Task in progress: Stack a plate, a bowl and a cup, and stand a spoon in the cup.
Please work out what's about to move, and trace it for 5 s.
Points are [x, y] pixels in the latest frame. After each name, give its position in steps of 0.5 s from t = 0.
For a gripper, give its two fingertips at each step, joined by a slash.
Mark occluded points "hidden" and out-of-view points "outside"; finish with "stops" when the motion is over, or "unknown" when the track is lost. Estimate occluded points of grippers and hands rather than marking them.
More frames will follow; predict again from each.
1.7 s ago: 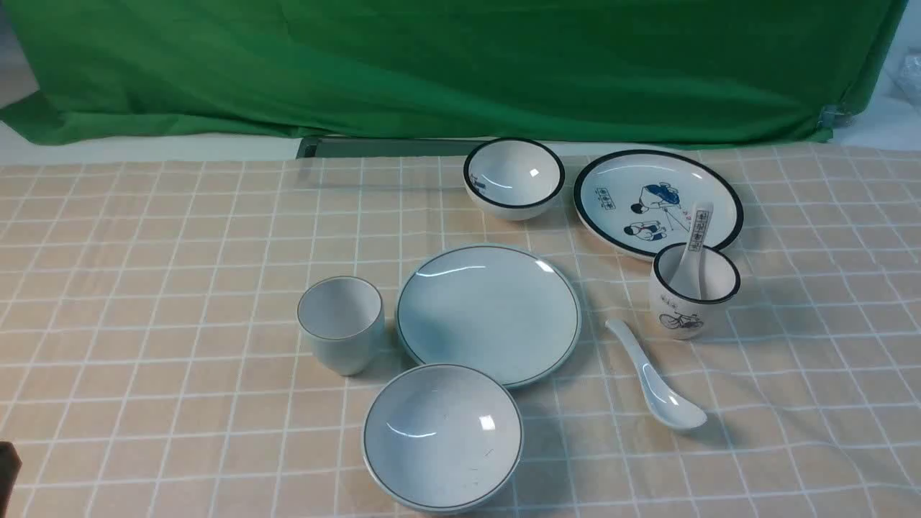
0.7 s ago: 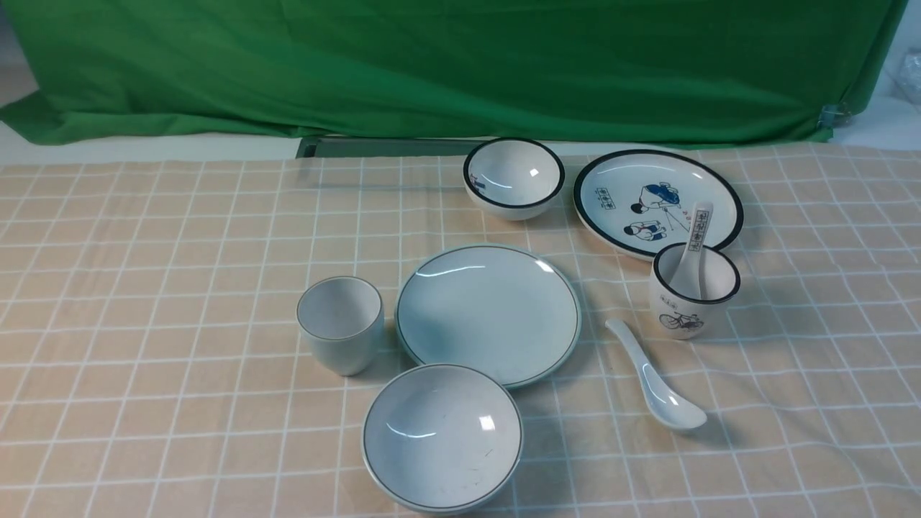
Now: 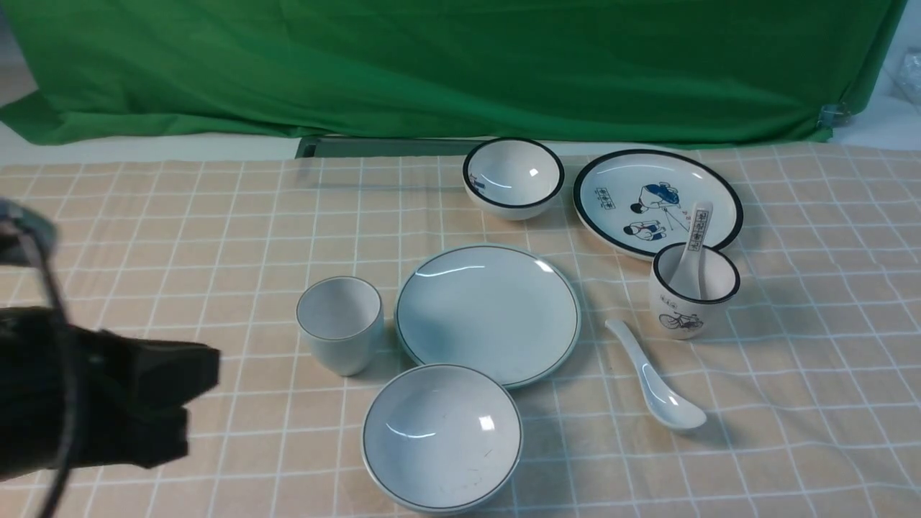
plain white bowl: [442, 437] [442, 437] [434, 429] [455, 366] [502, 289] [502, 292] stops
plain white cup: [341, 325] hidden hidden hidden [341, 325] [341, 325] [341, 325] [341, 325] [358, 319] [440, 287] [494, 271]
robot's left gripper: [204, 362]/[205, 362] [443, 471]/[449, 483] [457, 466]/outside [477, 489]/[479, 494] [527, 343]/[529, 347] [527, 335]/[533, 349] [508, 283]/[544, 337] [345, 288]/[373, 322] [352, 328]/[373, 352] [468, 260]/[470, 263] [520, 299]/[522, 303]

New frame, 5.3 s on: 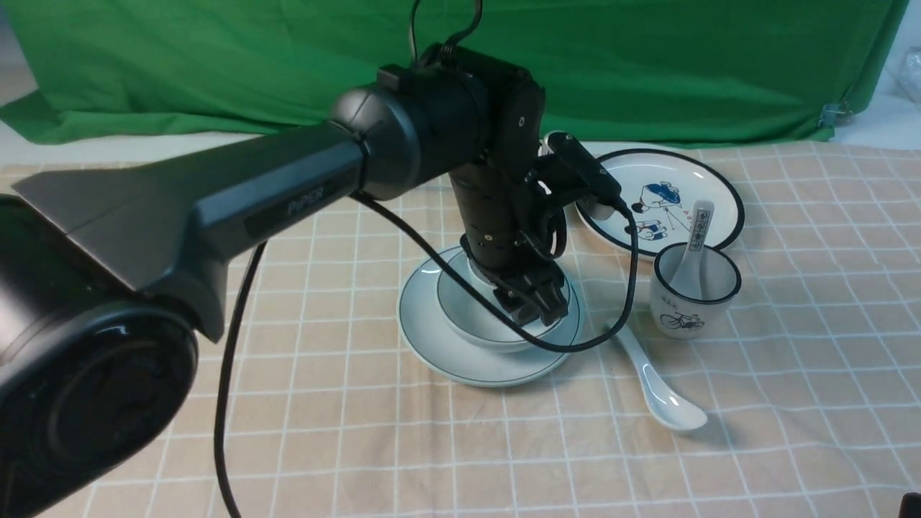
plain white spoon: [658, 380] [658, 380] [658, 380] [658, 380] [663, 380] [649, 378] [656, 364] [613, 235] [523, 189] [496, 218] [492, 236]
robot's left gripper: [513, 290]/[532, 318] [486, 198]/[515, 223] [311, 303]/[311, 304] [286, 332]/[286, 332] [287, 349]/[287, 350] [290, 359]/[290, 360] [289, 377]/[289, 377] [287, 377]/[288, 377] [288, 348]/[289, 348] [288, 347]/[288, 348] [235, 329]/[236, 329]
robot's right gripper: [914, 512]/outside [813, 433]/[826, 427] [632, 373]/[662, 358] [610, 370]/[639, 356] [610, 359]/[640, 347] [613, 362]/[636, 352] [615, 340]/[632, 333] [600, 228]/[619, 222] [501, 148]/[519, 143] [475, 207]/[492, 201] [499, 179]/[543, 165]

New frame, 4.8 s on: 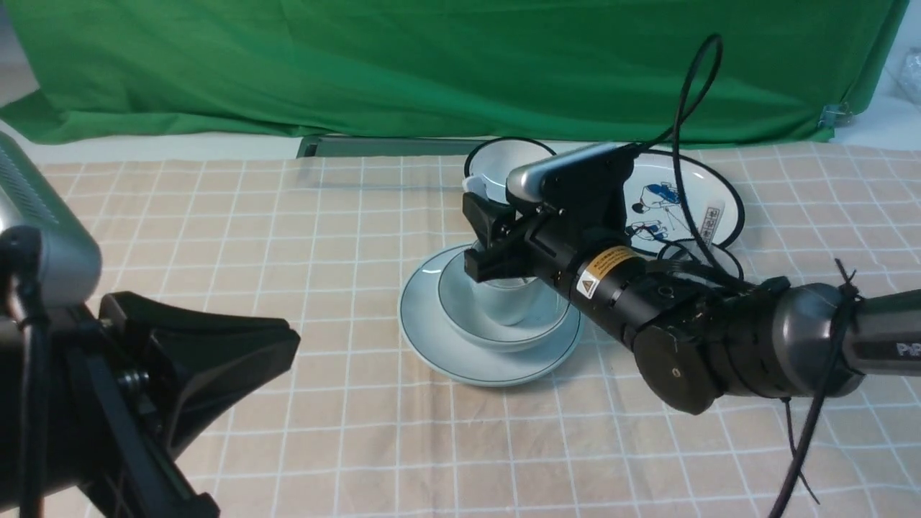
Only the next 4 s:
robot's left gripper: [284, 344]/[284, 345] [109, 408]/[110, 408] [163, 473]/[163, 474] [175, 494]/[175, 495] [175, 495]/[175, 496] [175, 496]/[176, 497] [46, 409]/[47, 409] [40, 459]/[41, 459] [38, 458]/[39, 458]
robot's right gripper: [467, 202]/[508, 188] [682, 300]/[691, 296] [807, 429]/[817, 423] outside outside outside outside stops

